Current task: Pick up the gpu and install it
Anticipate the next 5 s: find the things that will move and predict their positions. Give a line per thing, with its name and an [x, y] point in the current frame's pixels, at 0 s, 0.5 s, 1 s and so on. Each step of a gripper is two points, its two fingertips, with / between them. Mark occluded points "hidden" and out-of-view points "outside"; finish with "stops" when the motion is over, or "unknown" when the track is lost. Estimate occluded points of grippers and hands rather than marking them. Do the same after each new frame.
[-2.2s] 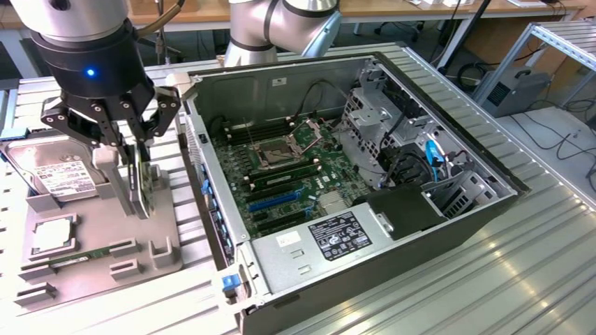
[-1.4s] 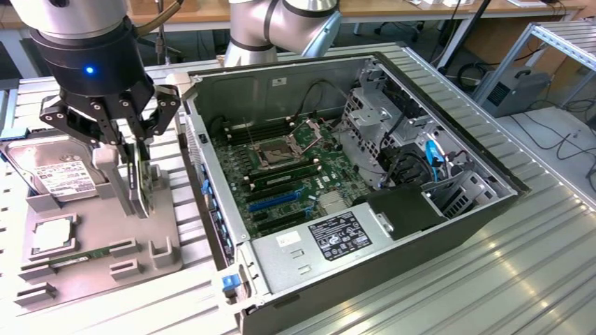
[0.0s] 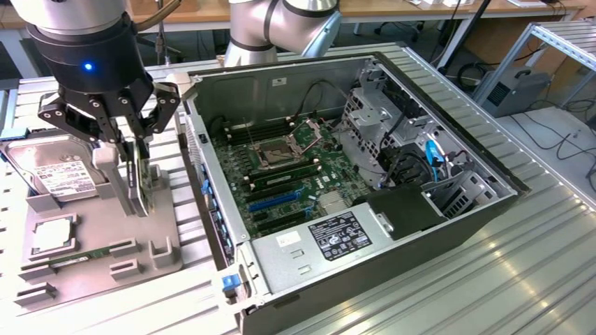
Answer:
graphics card (GPU): [139, 177] [138, 176] [138, 174] [137, 173] [137, 171] [136, 170] [136, 168] stops
gripper: [144, 154]/[130, 156] [144, 153]/[129, 156] [144, 153]/[129, 155] [143, 151]/[129, 154] [142, 148]/[127, 151] [141, 146]/[127, 149] [141, 145]/[126, 148] stops

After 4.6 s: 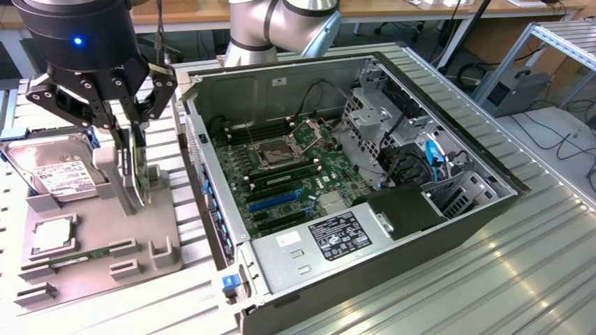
gripper: [140, 142]/[125, 144] [140, 141]/[124, 143] [139, 140]/[124, 142] [139, 139]/[124, 141] [139, 138]/[123, 140] [138, 137]/[123, 139] [138, 136]/[122, 138] [138, 135]/[122, 137] stops

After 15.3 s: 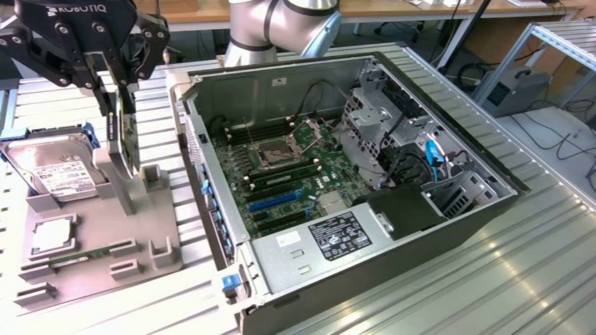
graphics card (GPU): [124, 133] [125, 133] [127, 133] [128, 133] [130, 133] [131, 133] [133, 133] [134, 133] stops
gripper: [129, 109]/[112, 111] [131, 109]/[114, 111] [133, 109]/[115, 111] [134, 108]/[117, 110] [135, 108]/[118, 110] [136, 108]/[120, 110] [138, 108]/[121, 110] [140, 108]/[123, 110] stops

